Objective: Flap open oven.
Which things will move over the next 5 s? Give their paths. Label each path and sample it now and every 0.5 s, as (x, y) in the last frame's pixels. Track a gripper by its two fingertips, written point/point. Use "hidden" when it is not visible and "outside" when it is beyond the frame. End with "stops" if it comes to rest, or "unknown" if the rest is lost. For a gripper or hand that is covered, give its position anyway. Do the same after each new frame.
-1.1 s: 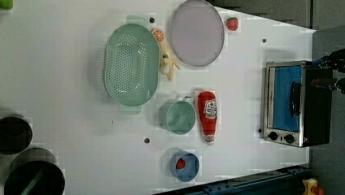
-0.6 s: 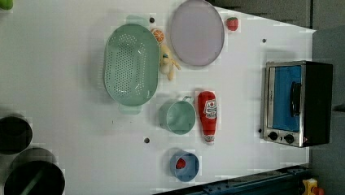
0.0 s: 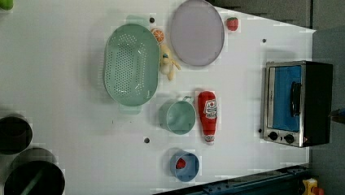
blue oven door with black handle: (287, 99) (287, 99) (287, 99) (287, 99) (287, 99) (287, 99) (287, 99) (276, 98) (265, 98) (258, 97) (257, 97)
robot gripper: (329, 114)/(329, 116) (329, 108)/(329, 110) (321, 100)/(321, 102) (309, 101)/(309, 103) (297, 104)/(297, 106) (293, 102)/(293, 105) (292, 101)/(292, 103) (276, 98)/(276, 101) (259, 96)/(259, 98) (249, 95)/(249, 97) (256, 88)/(256, 92)

